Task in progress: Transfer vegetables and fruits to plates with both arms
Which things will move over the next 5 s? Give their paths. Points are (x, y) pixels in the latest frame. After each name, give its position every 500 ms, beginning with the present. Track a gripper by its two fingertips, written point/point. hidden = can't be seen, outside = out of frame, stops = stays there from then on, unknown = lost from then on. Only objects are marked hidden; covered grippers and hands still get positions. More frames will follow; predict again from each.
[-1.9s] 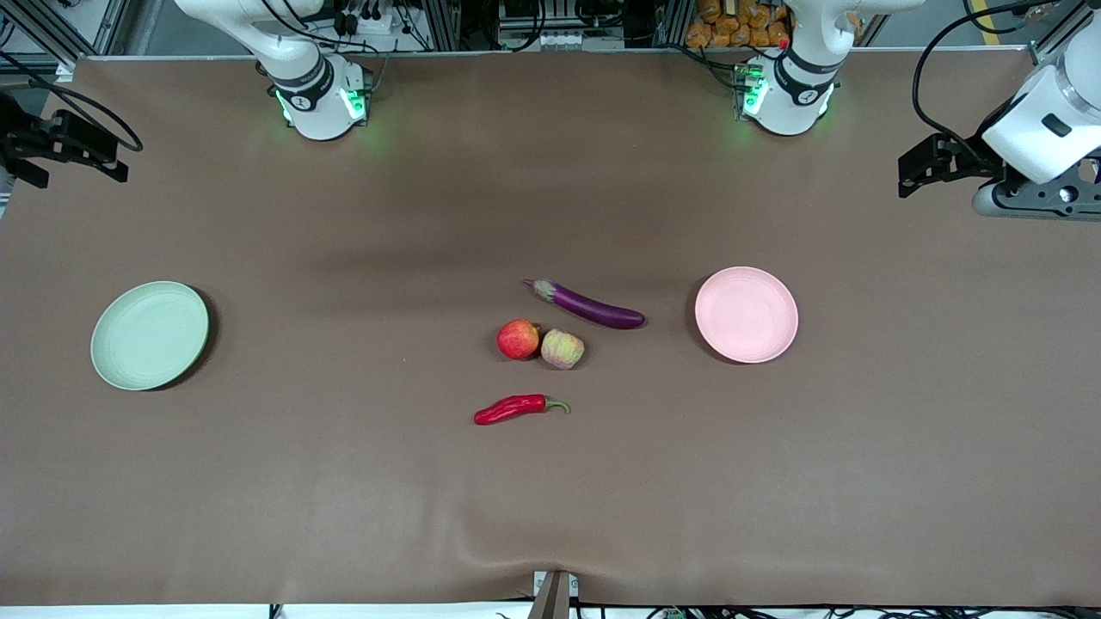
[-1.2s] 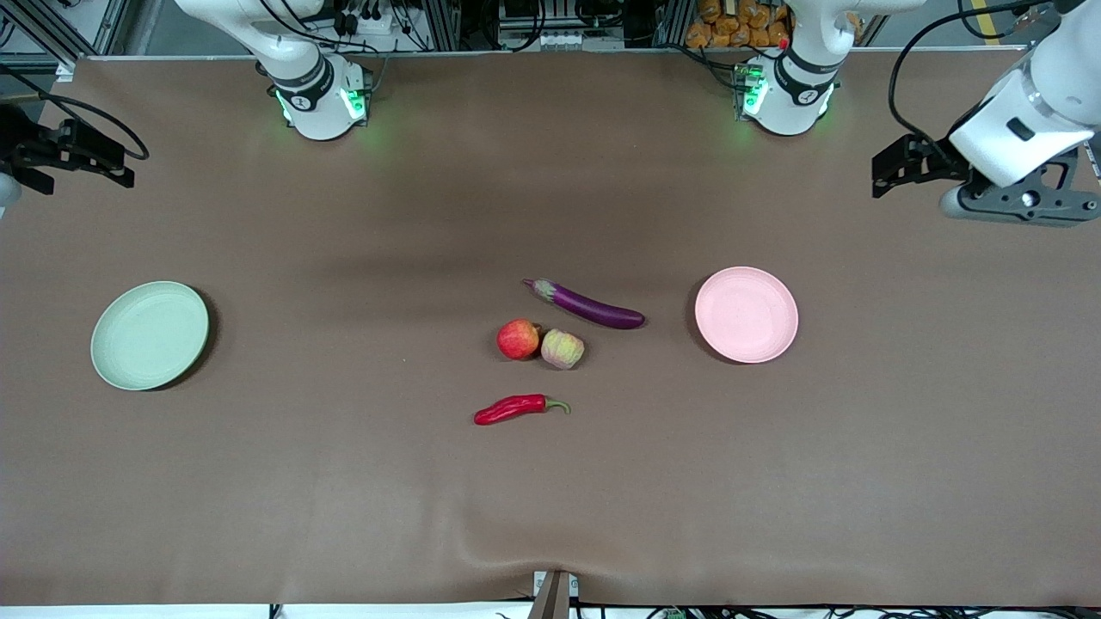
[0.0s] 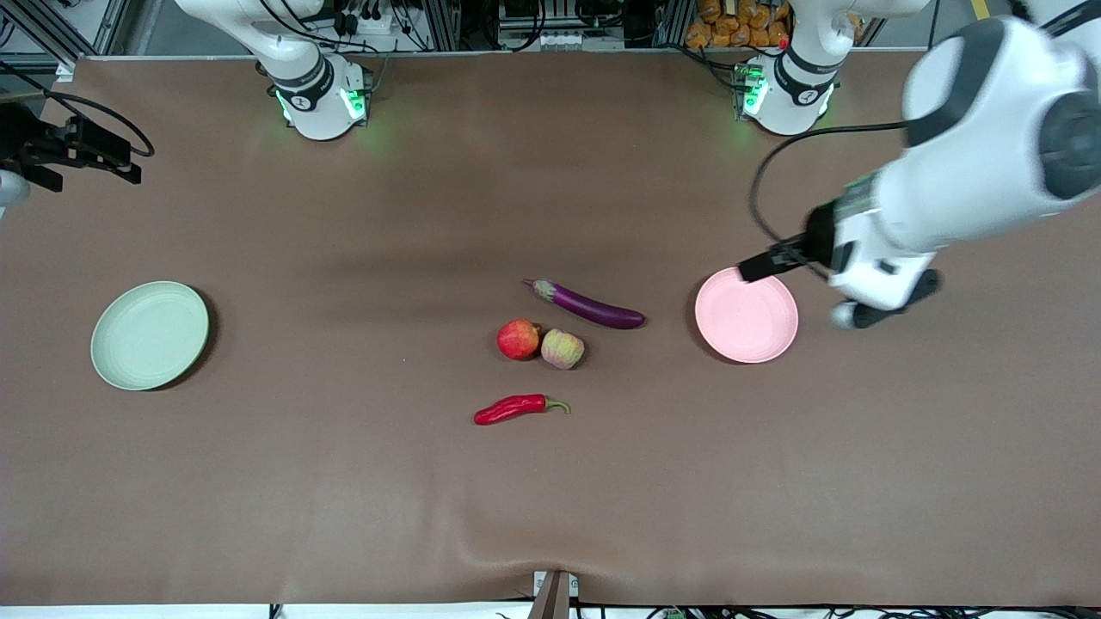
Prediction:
purple eggplant: (588, 304) (588, 304) (588, 304) (588, 304) (588, 304) (588, 304) (591, 297) (637, 262) (741, 242) (752, 280) hidden
robot's left gripper: (740, 274)/(791, 250) (648, 277)/(698, 251) (623, 287)/(664, 258) (607, 304)/(634, 268) (612, 322)/(632, 285) (614, 329)/(631, 292) (620, 324)/(627, 307) (661, 307)/(675, 293) (747, 302)/(768, 295) (746, 336)/(767, 333) (749, 340)/(768, 339)
robot's right gripper: (65, 184)/(137, 176) (65, 179)/(136, 172) (67, 180)/(138, 172) (56, 178)/(127, 172) (65, 181)/(134, 175) (70, 188)/(138, 182) (71, 188)/(139, 182) (98, 213)/(161, 207) (128, 231)/(188, 227) (278, 280)/(328, 300) (428, 301)/(459, 340)

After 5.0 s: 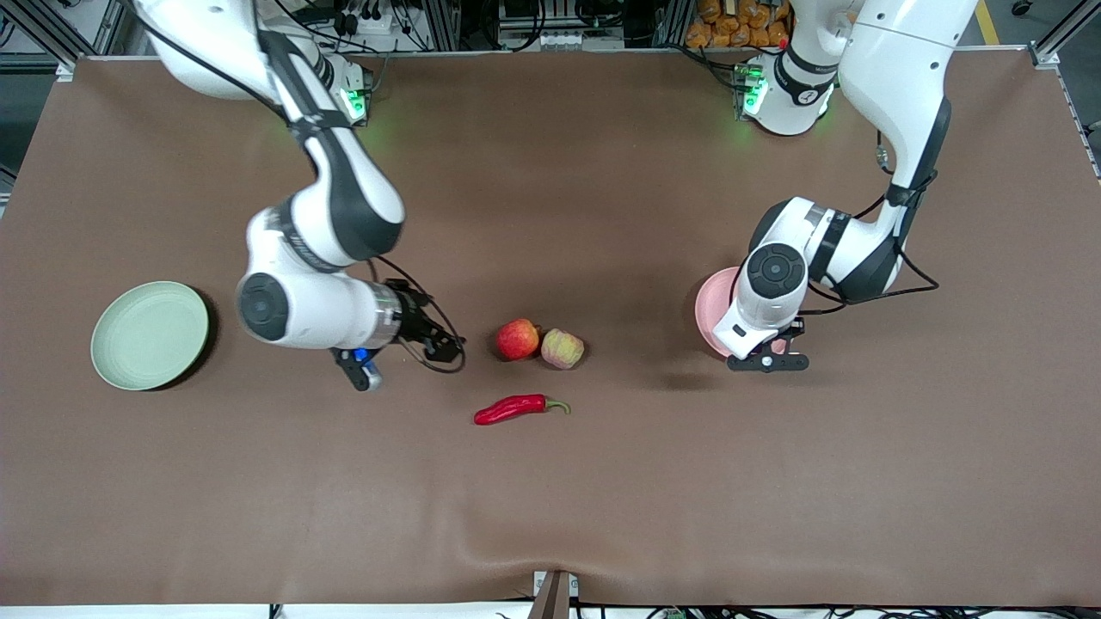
red pomegranate: (518, 339) (518, 339) (518, 339) (498, 333) (366, 309) (213, 298) (139, 306) (154, 306) stops
robot's left gripper: (748, 340)/(768, 339) (744, 343)/(763, 343) (741, 350)/(761, 350) (729, 351)/(773, 351) (726, 351)/(776, 348) (649, 366)/(690, 341) (551, 381)/(577, 344) (525, 407)/(534, 369) (514, 418)/(521, 382) (516, 423)/(523, 388) (523, 426)/(529, 392)
robot's right gripper: (430, 302)/(460, 340) (491, 322)/(512, 363) (507, 324)/(526, 364) (502, 323)/(519, 353) (359, 294)/(391, 319) (193, 290)/(232, 302) (124, 301)/(161, 303) (112, 307)/(156, 306) (139, 299)/(180, 299) (175, 288)/(216, 296) (208, 280)/(247, 295)

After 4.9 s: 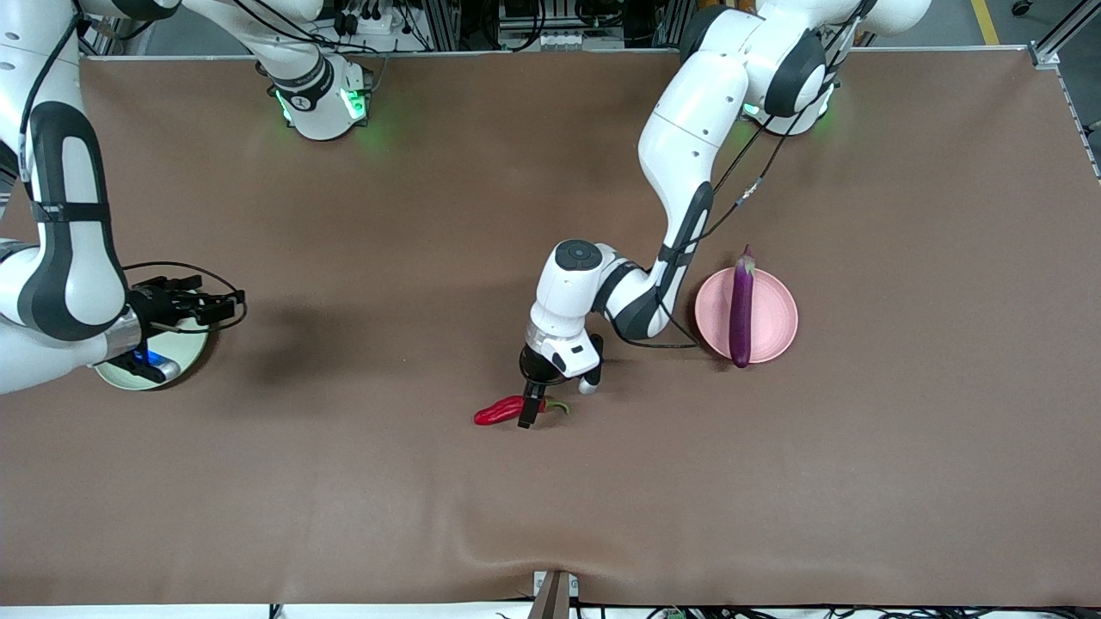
yellow-pink peach: hidden hidden hidden (563, 349) (563, 349) (563, 349) (563, 349) (563, 349) (539, 344) (439, 327) (269, 299)
red chili pepper: (518, 407) (515, 410) (513, 410) (548, 403) (611, 377) (696, 331) (763, 301) (773, 302) (767, 310) stops
robot's left gripper: (523, 426)/(530, 391) (524, 420)/(527, 403) (516, 420)/(518, 406) (555, 411)/(559, 394) (613, 398)/(623, 383) (697, 350)/(713, 341) (770, 318)/(789, 318) (766, 316)/(784, 320) (760, 328)/(783, 332) (752, 333)/(802, 342) (796, 326)/(854, 333)
robot's right gripper: (202, 280)/(242, 294) (223, 278)/(262, 296) (240, 275)/(277, 299) (306, 275)/(340, 307) (396, 299)/(426, 338) (493, 321)/(514, 363) (542, 329)/(562, 367) (546, 326)/(566, 362) (548, 332)/(564, 361) (424, 302)/(451, 331) (245, 286)/(282, 302)

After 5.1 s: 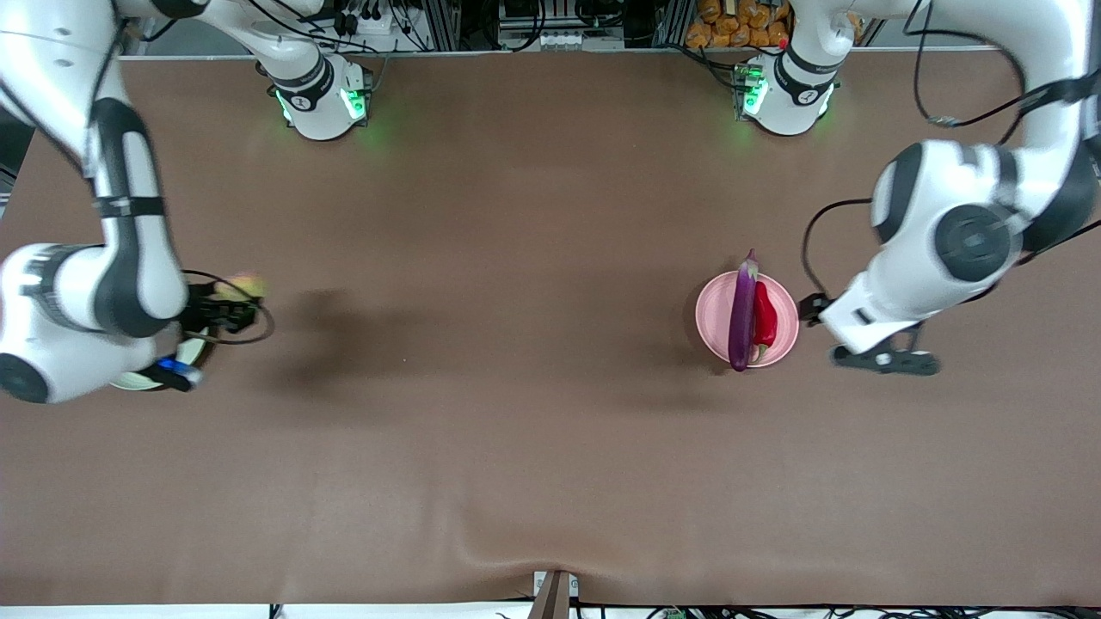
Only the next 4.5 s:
yellow-pink peach: (241, 294) (206, 321) (172, 348) (170, 349) (176, 338) stops
robot's left gripper: (812, 323)/(872, 328) (875, 286)/(941, 286) (900, 247)/(968, 245) (892, 214)/(962, 213) (880, 198)/(952, 200) (885, 196)/(958, 198) stops
robot's right gripper: (221, 286)/(258, 300) (139, 303)/(176, 309) (134, 315)/(179, 322) (131, 308)/(179, 311) (112, 327)/(168, 320) (58, 238)/(129, 221) (57, 198)/(129, 181) (77, 180)/(146, 166) (37, 177)/(111, 167) (39, 170)/(111, 171)

